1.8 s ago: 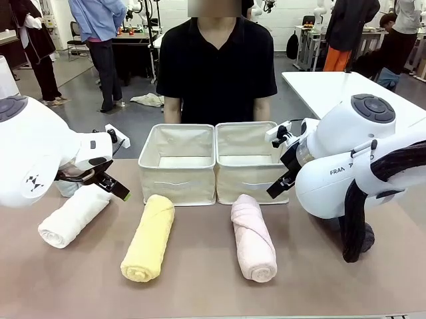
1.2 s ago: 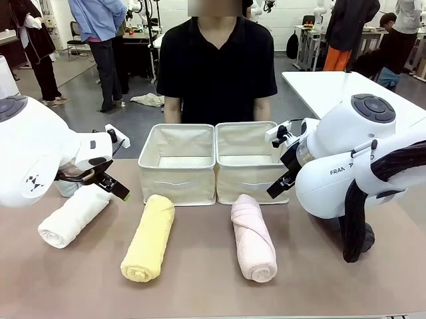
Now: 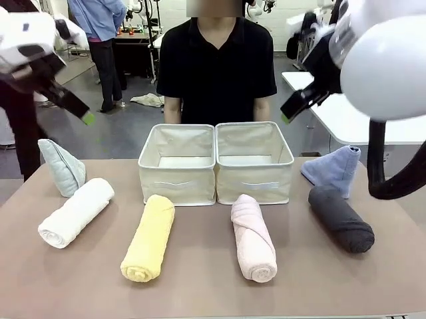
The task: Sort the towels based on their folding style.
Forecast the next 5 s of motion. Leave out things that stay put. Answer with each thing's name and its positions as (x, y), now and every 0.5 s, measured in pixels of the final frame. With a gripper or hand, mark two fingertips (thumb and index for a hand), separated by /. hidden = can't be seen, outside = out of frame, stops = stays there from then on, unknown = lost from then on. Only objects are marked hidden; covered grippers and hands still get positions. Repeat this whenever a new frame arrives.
robot's left gripper: (93, 125)/(68, 108) (80, 104)/(54, 85) (81, 107)/(56, 89) (41, 84)/(31, 75) outside outside outside outside stops
robot's right gripper: (314, 108)/(284, 123) (320, 95)/(288, 111) (321, 93)/(289, 110) (356, 62)/(337, 64) (385, 84)/(391, 75) (418, 89)/(422, 83) outside outside stops

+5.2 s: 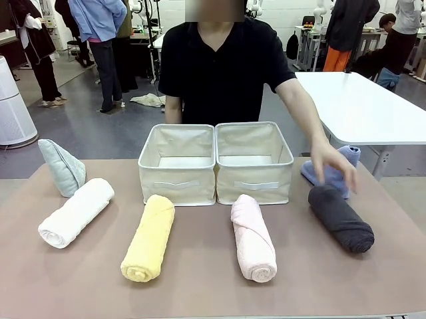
dark gray rolled towel: (341, 219) (343, 213) (337, 203) (299, 175) (262, 147) (247, 147) (247, 152) stops
hand on the right: (322, 183)/(351, 190) (323, 197)/(359, 198) (319, 202)/(355, 200) (288, 168)/(304, 176) (257, 134)/(254, 152) (242, 132)/(232, 154) (240, 143)/(230, 163) (226, 143)/(232, 163) (230, 146)/(246, 165) outside outside
robot's left gripper: outside outside outside (41, 120)/(17, 122) (56, 130)/(29, 128) (54, 132)/(26, 129) (57, 136)/(27, 135) (68, 147)/(36, 149) (72, 156)/(40, 158) (65, 159)/(52, 160) (57, 159)/(54, 159)

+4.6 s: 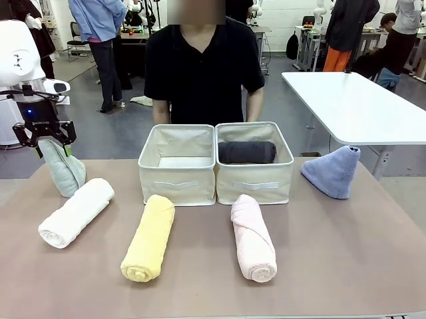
yellow rolled towel: (148, 239) (148, 239) (148, 239) (148, 239) (148, 239) (148, 239) (148, 239) (148, 240) (148, 219) (165, 129) (237, 109)
mint triangle-folded towel: (64, 169) (65, 169) (55, 164) (46, 160) (3, 139) (8, 135) (40, 117) (77, 120) (83, 130) (11, 159) (9, 161)
hand on the right: outside outside outside outside outside (215, 103)/(214, 109) (168, 161)/(165, 174) (147, 203)/(152, 228) (143, 200)/(152, 229) (175, 115)/(166, 132) (244, 100)/(236, 115)
robot's left gripper: (59, 159)/(56, 159) (56, 159)/(55, 159) (58, 158)/(52, 159) (33, 145)/(27, 145) outside outside outside (49, 104)/(47, 102) (75, 103)/(73, 101) outside outside

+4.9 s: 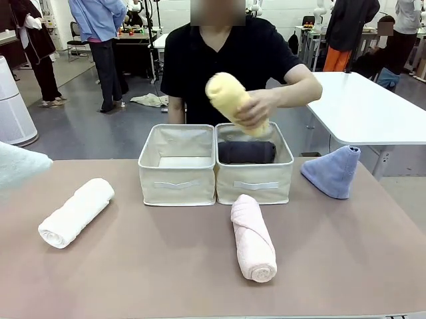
yellow rolled towel: (236, 104) (242, 128) (247, 151) (249, 161) stops
mint triangle-folded towel: (3, 167) (31, 140) (59, 114) (73, 105) (94, 107) (126, 108) (145, 121) (161, 133) (169, 144) (175, 151) (176, 161)
hand on the right: (244, 94)/(236, 110) (241, 121)/(236, 135) (239, 148)/(235, 159) (229, 156)/(236, 169) (231, 154)/(242, 168) (244, 152)/(252, 166) (243, 154)/(257, 167) (239, 155)/(258, 167) (228, 155)/(241, 167) stops
robot's left gripper: outside outside (34, 80)/(33, 77) (40, 80)/(39, 78) (54, 82)/(53, 79) (105, 80)/(107, 77) (138, 94)/(140, 92) (146, 107)/(148, 104) (156, 118)/(158, 116) (161, 128)/(163, 126) (168, 146)/(169, 143)

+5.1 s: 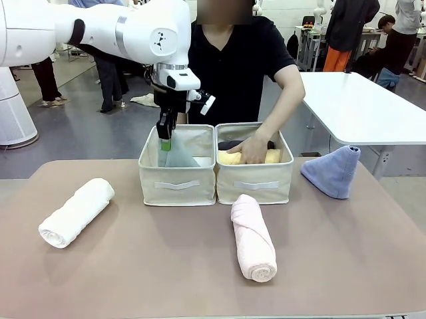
mint triangle-folded towel: (176, 163) (173, 169) (171, 172) (170, 173) (168, 171) stops
hand on the right: (227, 152)/(240, 167) (232, 128)/(239, 141) (241, 90)/(237, 99) outside outside outside outside outside outside outside outside
robot's left gripper: (168, 150)/(169, 147) (165, 163)/(166, 160) (164, 170)/(165, 167) (164, 174)/(167, 168) (163, 174)/(168, 162) (163, 173)/(168, 159) (146, 141)/(153, 128) (48, 88)/(66, 76) outside/(7, 90) outside outside

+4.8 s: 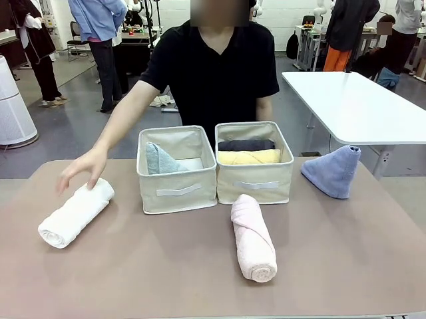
white rolled towel: (77, 213) (76, 212) (79, 173) (176, 126) (251, 120) (252, 155) hidden hidden hidden hidden hidden
hand on the left: (89, 188)/(59, 193) (89, 211)/(57, 206) (97, 168)/(61, 159) (177, 117)/(171, 118) (246, 110)/(261, 119) (249, 153)/(261, 164) (247, 159)/(257, 167) (236, 143)/(247, 150) (225, 126)/(236, 132) (185, 103)/(190, 104) (178, 104)/(181, 114)
robot's right gripper: outside outside outside outside (420, 95)/(408, 98) (416, 104)/(398, 106) (412, 97)/(388, 100) (385, 113)/(355, 116) (371, 138)/(344, 138) (368, 147)/(342, 147) (364, 157)/(340, 157)

